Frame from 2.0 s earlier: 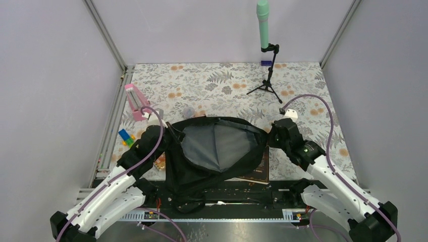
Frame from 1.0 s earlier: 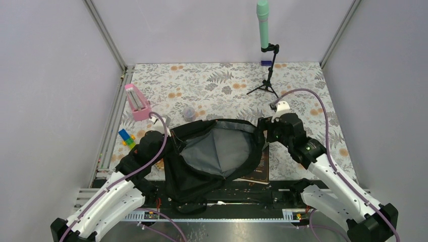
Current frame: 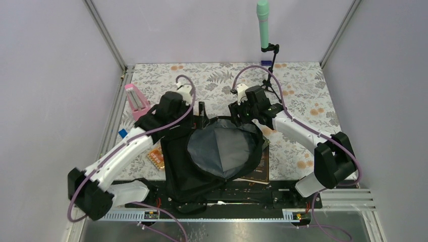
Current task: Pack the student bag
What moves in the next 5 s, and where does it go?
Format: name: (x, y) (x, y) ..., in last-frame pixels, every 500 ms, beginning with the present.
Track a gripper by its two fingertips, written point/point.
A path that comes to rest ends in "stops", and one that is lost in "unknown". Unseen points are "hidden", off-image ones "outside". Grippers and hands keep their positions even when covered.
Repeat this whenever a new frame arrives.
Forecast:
black backpack with grey lining: (209, 158) (209, 158) (210, 155) (208, 150) (195, 146) (187, 143) stops
robot's left gripper: (191, 118)/(209, 121) (206, 126)/(206, 127) (191, 124)/(191, 124) (179, 124)/(179, 124) (175, 111)/(175, 111) stops
robot's right gripper: (231, 121)/(241, 115) (236, 119)/(236, 118) (244, 111)/(244, 111) (245, 107)/(245, 107) (254, 105)/(274, 104) (264, 139)/(278, 145) (261, 143)/(273, 152) (261, 147)/(273, 156) (261, 138)/(272, 147) (262, 137)/(268, 141) (268, 132)/(269, 133)

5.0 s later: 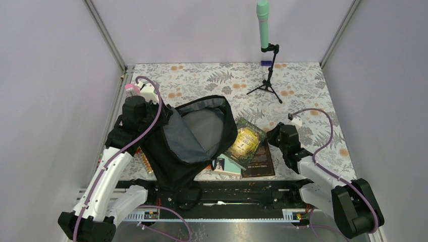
green book with yellow cover art: (244, 142) (244, 142) (244, 142) (245, 143) (245, 145) (244, 148) (242, 152) (240, 156) (240, 156) (244, 141) (248, 132)
robot's left gripper: (173, 111)/(173, 111) (171, 112)/(180, 113) (169, 114)/(187, 115) (190, 123)/(206, 124) (212, 125)/(230, 129) (215, 145)/(232, 151) (224, 155)/(233, 156) (228, 157)/(230, 157) (221, 153)/(232, 155) (221, 145)/(236, 158) (235, 144)/(252, 158)
robot's right gripper: (268, 132)/(269, 133) (261, 134)/(267, 137) (250, 122)/(265, 123) (245, 122)/(258, 122) (241, 126)/(253, 126) (246, 133)/(255, 135) (246, 134)/(250, 135) (245, 136)/(247, 137) (245, 133)/(247, 134) (252, 124)/(253, 124) (260, 118)/(261, 119)

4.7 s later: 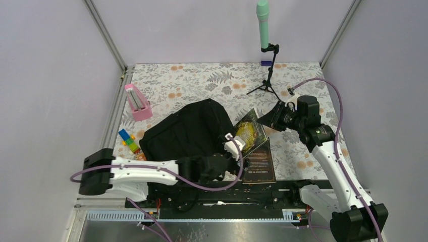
green book with yellow cover art: (247, 134) (248, 130) (249, 128) (245, 127) (236, 127) (228, 126) (228, 130) (230, 135) (229, 134) (230, 134) (245, 137)
robot's left gripper: (234, 146)/(251, 161) (240, 141)/(258, 153) (247, 138)/(251, 141) (248, 131)/(249, 132) (233, 120)/(235, 121) (219, 127)/(220, 128) (219, 130)/(220, 131) (220, 133)/(221, 133) (219, 132)/(220, 133) (218, 129)/(219, 131) (200, 117)/(215, 124)
robot's right gripper: (258, 120)/(259, 121) (260, 118)/(262, 119) (261, 118)/(262, 119) (265, 110)/(279, 116) (265, 112)/(279, 114) (249, 123)/(258, 121) (242, 125)/(249, 123) (238, 127)/(242, 125) (239, 128)/(239, 126) (242, 127)/(241, 125) (251, 122)/(252, 122)

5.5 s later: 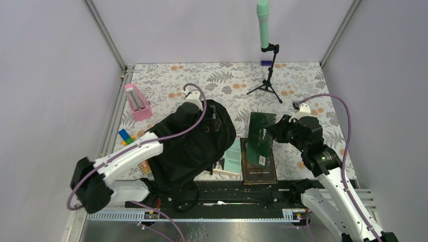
green book with yellow cover art: (260, 140) (263, 141) (263, 142) (263, 141) (245, 129) (224, 129) (213, 133) (207, 135) (202, 137) (199, 138) (198, 138)
robot's left gripper: (201, 120)/(220, 121) (209, 116)/(227, 117) (208, 118)/(220, 119) (206, 121)/(206, 121) (197, 123)/(198, 123) (194, 124)/(194, 124) stops
robot's right gripper: (268, 128)/(269, 128) (271, 129)/(273, 129) (271, 129)/(273, 130) (272, 130)/(273, 130) (260, 113)/(261, 113) (226, 115)/(227, 115) (219, 121)/(220, 121) (210, 121)/(211, 121) (201, 121)/(202, 122) (195, 123)/(196, 123) (194, 125)/(199, 124)

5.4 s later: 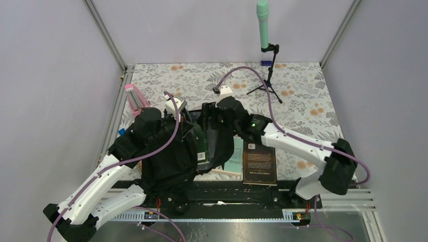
dark brown book: (259, 162) (259, 162) (259, 162) (259, 162) (258, 161) (255, 158) (254, 153) (256, 142) (252, 122) (238, 117) (221, 127)
robot's left gripper: (193, 124)/(193, 124) (191, 120)/(191, 120) (189, 119)/(189, 119) stops
robot's right gripper: (198, 121)/(212, 117) (239, 128)/(257, 126) (266, 156)/(285, 161) (263, 172)/(281, 179) (257, 175)/(274, 183) (258, 176)/(267, 182) (260, 173)/(261, 174) (264, 161)/(265, 161) (274, 137)/(275, 137) (250, 124)/(251, 124) (229, 127)/(230, 127)

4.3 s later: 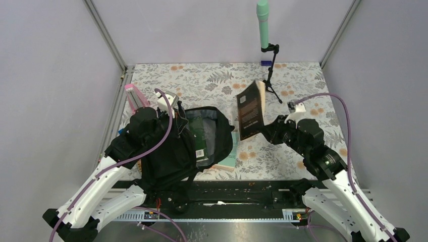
black backpack with grey lining: (185, 146) (185, 146) (185, 146) (184, 146) (182, 147) (177, 148) stops
green book with yellow cover art: (195, 137) (195, 137) (195, 137) (195, 138) (194, 139) (190, 142) stops
dark brown book: (251, 110) (225, 124) (215, 130) (204, 134) (194, 144) (190, 146) (193, 144) (189, 146) (185, 148) stops
robot's right gripper: (260, 128)/(261, 127) (239, 124)/(240, 124) (226, 127)/(227, 126) (218, 128)/(219, 128) (199, 141)/(200, 141) (202, 143)/(203, 143) (204, 142)/(205, 142) (195, 145)/(196, 144) (193, 149)/(202, 145) (202, 144)/(218, 137) (237, 136)/(253, 136)

